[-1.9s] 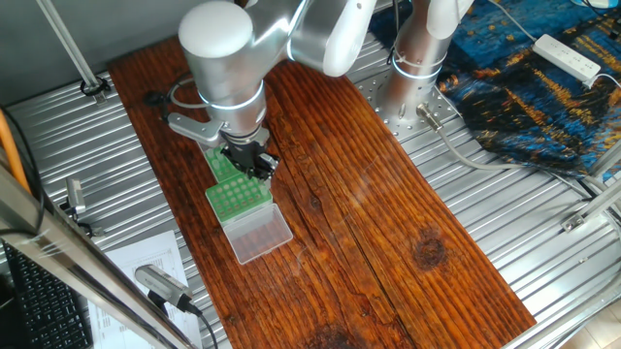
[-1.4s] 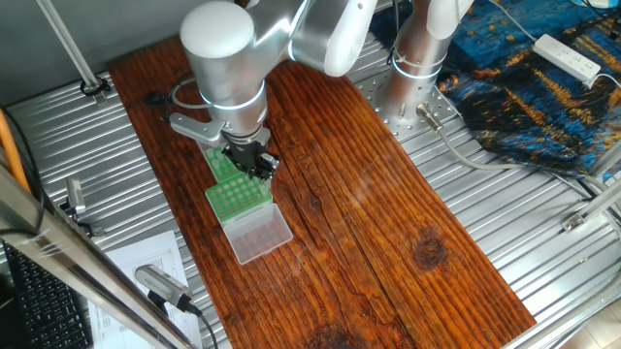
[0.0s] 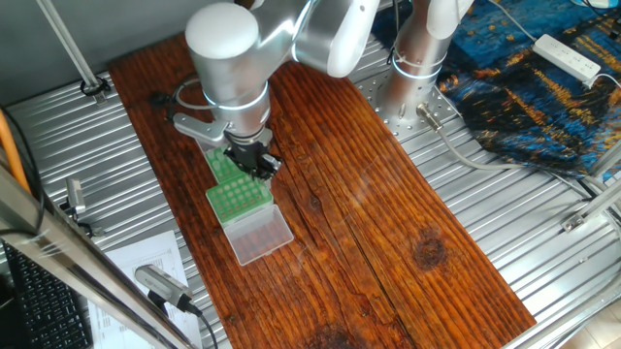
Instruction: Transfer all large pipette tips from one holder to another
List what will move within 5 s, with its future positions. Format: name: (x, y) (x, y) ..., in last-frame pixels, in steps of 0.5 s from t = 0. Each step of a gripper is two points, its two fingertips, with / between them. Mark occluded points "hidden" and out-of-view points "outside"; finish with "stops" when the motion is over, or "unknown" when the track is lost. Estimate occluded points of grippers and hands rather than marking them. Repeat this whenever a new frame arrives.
large translucent pipette tip: (266, 193) (266, 192) (263, 188) (258, 182) (253, 179) (249, 175) (244, 168) (241, 153) (248, 140) stops
gripper: (260, 181)/(256, 179) (260, 179)/(256, 177) (258, 175)/(254, 173) (254, 170)/(250, 168) (251, 166)/(247, 165) (243, 161)/(239, 160) (239, 153)/(234, 152) (233, 141)/(229, 139) (242, 124)/(238, 124) (248, 122)/(244, 121) (247, 122)/(243, 121)

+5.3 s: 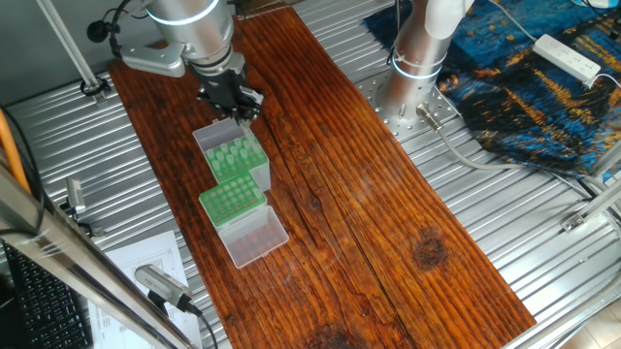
large translucent pipette tip: (249, 137) (247, 136) (248, 137) (251, 138) (252, 141) (254, 152) (255, 157) (255, 157) (255, 157) hidden hidden
gripper: (244, 123)/(240, 122) (242, 123)/(238, 122) (244, 124)/(239, 123) (245, 125)/(241, 124) (248, 125)/(244, 124) (248, 127)/(243, 126) (251, 127)/(242, 126) (251, 141)/(242, 139) (257, 157)/(249, 155) (260, 180)/(252, 176) (262, 190)/(254, 186)

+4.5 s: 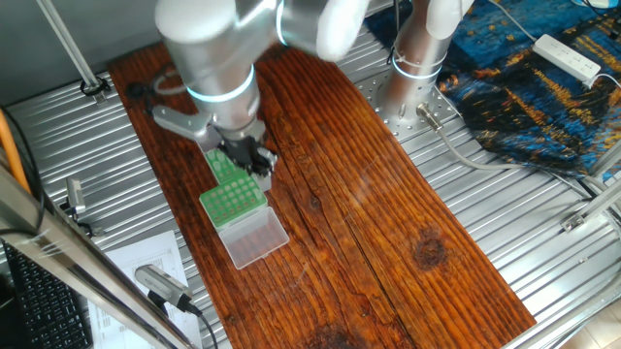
gripper: (260, 180)/(252, 176) (262, 190)/(254, 186) (264, 192)/(256, 188) (265, 194)/(257, 190) stops

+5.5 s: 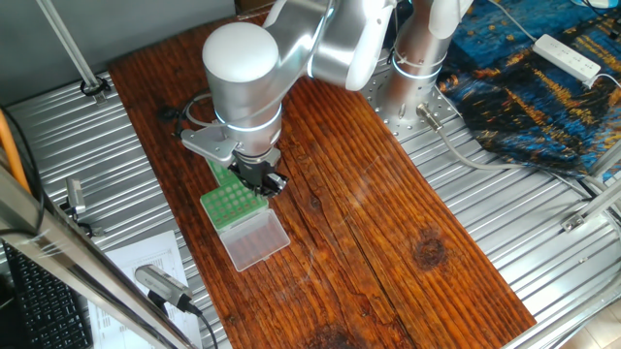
large translucent pipette tip: (263, 203) (260, 195) (256, 188) (252, 179) (248, 167) (243, 156) (238, 150) (232, 144) stops
gripper: (265, 198)/(257, 194) (258, 178)/(254, 176) (257, 172)/(253, 170) (251, 163)/(247, 162) (246, 152)/(241, 150) (242, 136)/(238, 135) (235, 129)/(230, 128) (228, 125)/(224, 124) stops

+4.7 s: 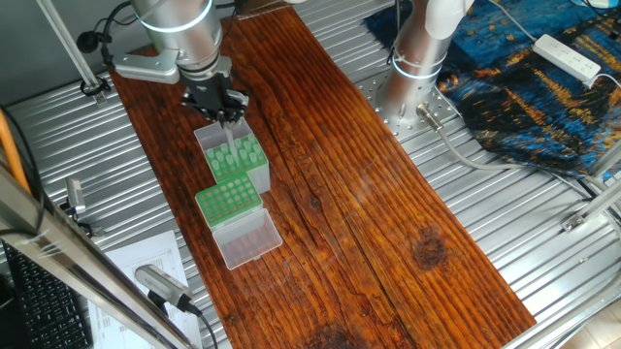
large translucent pipette tip: (232, 143) (232, 143) (233, 147) (234, 149) (236, 155) (240, 165) stops
gripper: (228, 125)/(223, 125) (228, 126)/(223, 125) (229, 128)/(225, 128) (231, 133)/(226, 132) (233, 133)/(225, 132) (233, 133)/(225, 132) (233, 133)/(225, 132) (233, 133)/(225, 132) (234, 134)/(226, 133) (235, 141)/(234, 141) (233, 138)/(233, 138)

